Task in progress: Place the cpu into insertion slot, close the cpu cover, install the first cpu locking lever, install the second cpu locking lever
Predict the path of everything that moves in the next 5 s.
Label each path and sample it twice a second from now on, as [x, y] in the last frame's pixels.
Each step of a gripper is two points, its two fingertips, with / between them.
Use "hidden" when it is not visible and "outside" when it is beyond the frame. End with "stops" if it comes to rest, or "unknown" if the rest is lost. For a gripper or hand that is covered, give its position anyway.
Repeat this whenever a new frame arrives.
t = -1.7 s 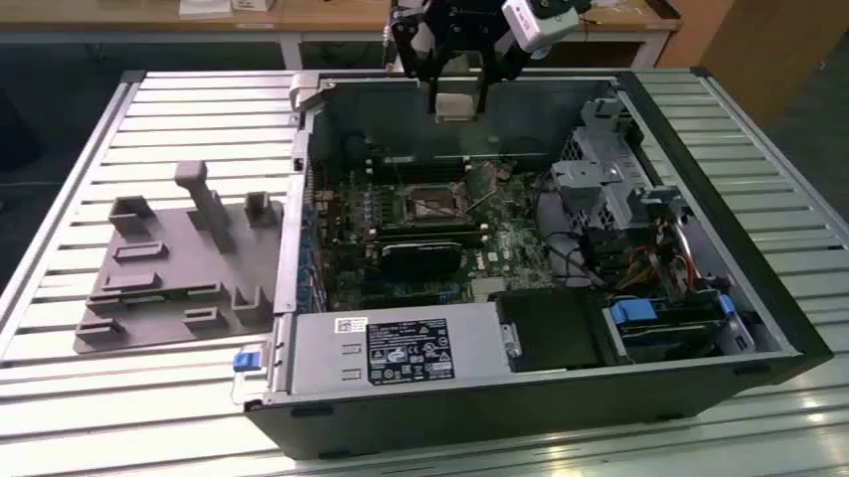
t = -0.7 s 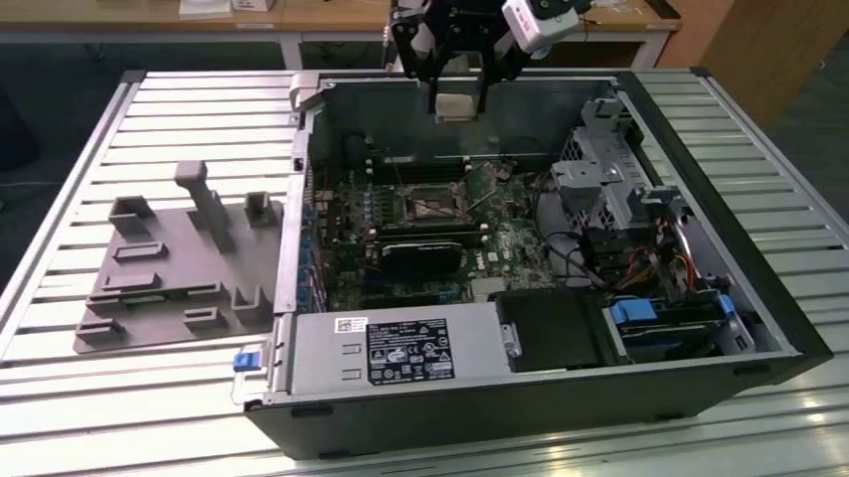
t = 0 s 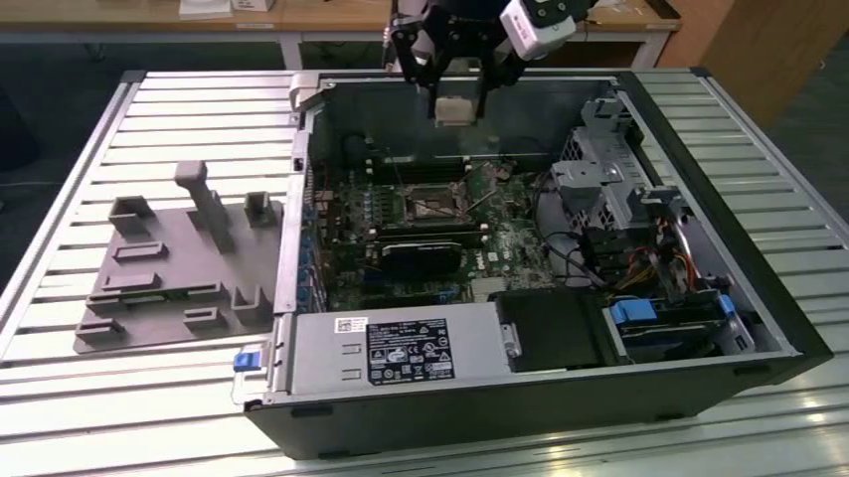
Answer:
square silver CPU: [455, 111] [454, 115] [453, 119] [452, 122] [452, 126] [452, 130] [452, 134] [452, 137] [451, 141] stops
gripper: [473, 124]/[434, 124] [472, 127]/[434, 126] [472, 131]/[434, 129] [472, 135]/[434, 132] [472, 139]/[434, 134] [472, 143]/[435, 137] [472, 148]/[436, 140] [473, 152]/[437, 142] [473, 156]/[439, 144] [473, 160]/[440, 145] [473, 163]/[442, 147]

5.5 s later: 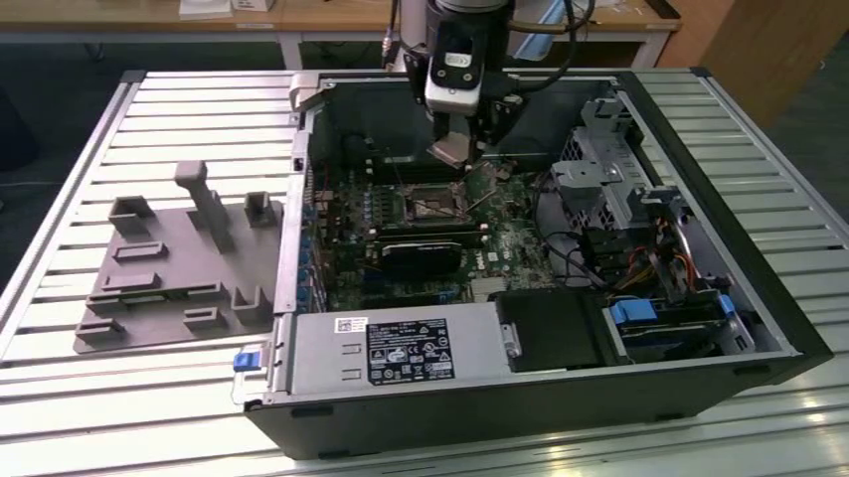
square silver CPU: [452, 150] [452, 152] [452, 155] [452, 158] [453, 161] [453, 164] [453, 167] [453, 169] [451, 172] stops
gripper: [472, 167]/[444, 149] [472, 171]/[445, 151] [471, 174]/[447, 153] [470, 177]/[449, 155] [469, 181]/[451, 157] [468, 185]/[452, 161] [466, 189]/[454, 164] [465, 193]/[455, 168] [461, 196]/[454, 171] [455, 197]/[448, 172] [451, 197]/[445, 172]

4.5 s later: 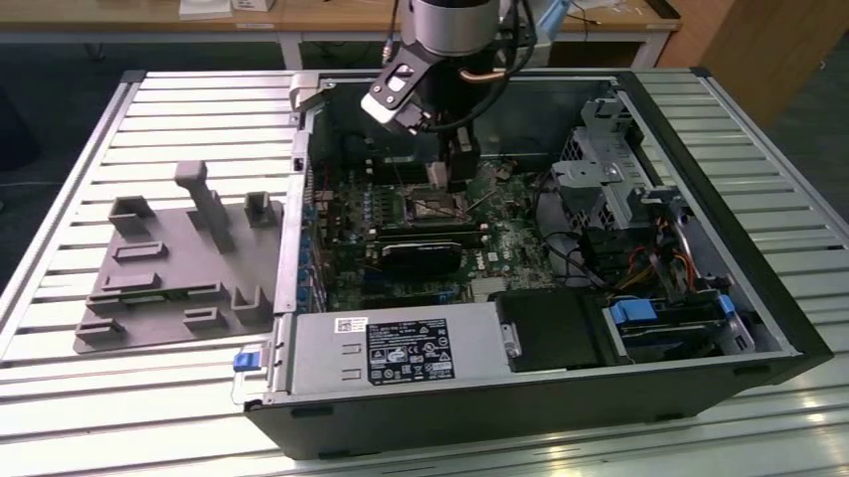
square silver CPU: [447, 174] [445, 174] [443, 175] [442, 178] [441, 181] [440, 184] [439, 187] [439, 190] stops
gripper: [455, 197]/[448, 172] [451, 197]/[445, 172] [449, 196]/[444, 172] [448, 198]/[443, 174] [446, 201]/[441, 177] [443, 204]/[438, 180] [443, 207]/[438, 183] [443, 210]/[438, 186] stops

